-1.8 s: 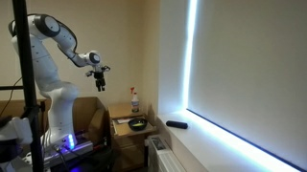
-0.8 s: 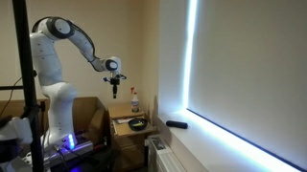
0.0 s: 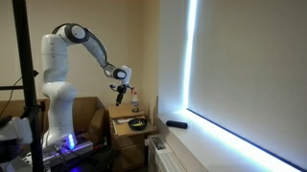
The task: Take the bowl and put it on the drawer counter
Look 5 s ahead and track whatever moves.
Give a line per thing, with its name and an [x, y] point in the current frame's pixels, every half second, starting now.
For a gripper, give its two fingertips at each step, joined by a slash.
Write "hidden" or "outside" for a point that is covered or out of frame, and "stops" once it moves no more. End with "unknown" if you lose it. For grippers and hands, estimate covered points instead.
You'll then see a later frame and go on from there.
black bowl: [138, 124] [138, 124] [138, 124] [138, 124] [138, 124] [138, 124] [138, 124] [139, 124] [139, 124] [137, 122] [127, 116]
gripper: [118, 106]/[120, 104] [132, 114]/[133, 111] [135, 118]/[137, 115] [135, 123]/[137, 119] [138, 127]/[140, 124] [138, 128]/[140, 124] [138, 130]/[140, 127] [138, 129]/[140, 126] [140, 129]/[141, 128] [138, 125]/[138, 125] [129, 121]/[129, 120]

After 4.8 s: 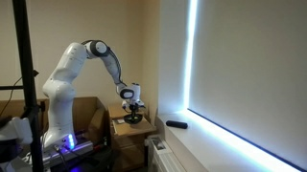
black bowl: [133, 119] [118, 112] [104, 99] [103, 105] [102, 98] [103, 102] [119, 104] [112, 110] [114, 111] [109, 109] [113, 107]
gripper: [133, 122]/[133, 122] [120, 115]/[120, 115] [107, 103]/[107, 103] [106, 108]/[105, 108] [103, 101]/[103, 101] [104, 105]/[104, 105] [120, 108]/[120, 107] [112, 113]/[112, 113] [113, 115]/[113, 114] [107, 113]/[107, 113] [108, 112]/[109, 112]

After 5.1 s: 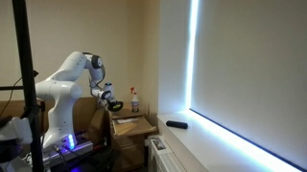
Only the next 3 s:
black bowl: [115, 106] [118, 109] [124, 110] [125, 111] [121, 111] stops
gripper: [112, 111]/[113, 110] [113, 113]/[114, 112] [122, 113]/[122, 113] [122, 113]/[122, 112] [119, 114]/[119, 113] stops

